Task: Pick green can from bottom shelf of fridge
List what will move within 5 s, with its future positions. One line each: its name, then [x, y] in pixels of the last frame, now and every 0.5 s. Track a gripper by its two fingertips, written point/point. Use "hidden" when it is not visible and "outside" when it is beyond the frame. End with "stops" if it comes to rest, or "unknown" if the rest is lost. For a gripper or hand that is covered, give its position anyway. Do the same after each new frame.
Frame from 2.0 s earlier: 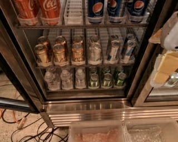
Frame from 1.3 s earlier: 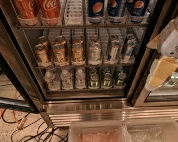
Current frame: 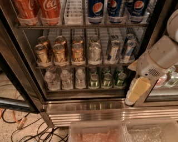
robot gripper with yellow fingers: [128, 104]/[128, 67] [116, 111]/[120, 79] [105, 119]/[112, 90] [100, 117]/[112, 90] [95, 115]/[111, 89] [90, 115]/[110, 90] [87, 118]/[107, 94] [79, 120]/[101, 101] [74, 120]/[99, 104] [72, 117]/[99, 103] [72, 113]/[100, 101]

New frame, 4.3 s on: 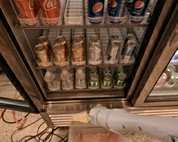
robot gripper with yellow fingers: [72, 118]/[99, 104] [72, 114]/[99, 102] [72, 111]/[100, 100] [72, 108]/[100, 98] [70, 105]/[99, 98] [71, 103]/[99, 98] [73, 100]/[101, 96] [75, 97]/[103, 95] [75, 95]/[103, 94] [75, 96]/[103, 94] [76, 95]/[103, 93]

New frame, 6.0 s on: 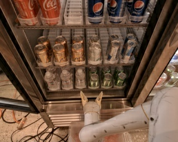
robot gripper with yellow fingers: [81, 91]/[102, 92] [83, 89]/[98, 90] [85, 87]/[97, 88] [87, 85]/[98, 85] [90, 83]/[100, 83] [89, 80]/[100, 80] [89, 79]/[100, 79] [89, 79]/[100, 79] [89, 78]/[101, 78] [89, 77]/[101, 78] [90, 76]/[102, 77]

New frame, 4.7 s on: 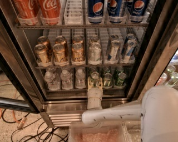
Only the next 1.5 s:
green can: [95, 79] [96, 78] [98, 80] [101, 89]
robot gripper with yellow fingers: [89, 77]/[101, 78] [90, 76]/[102, 76] [92, 77]/[105, 78] [94, 86]/[108, 87]

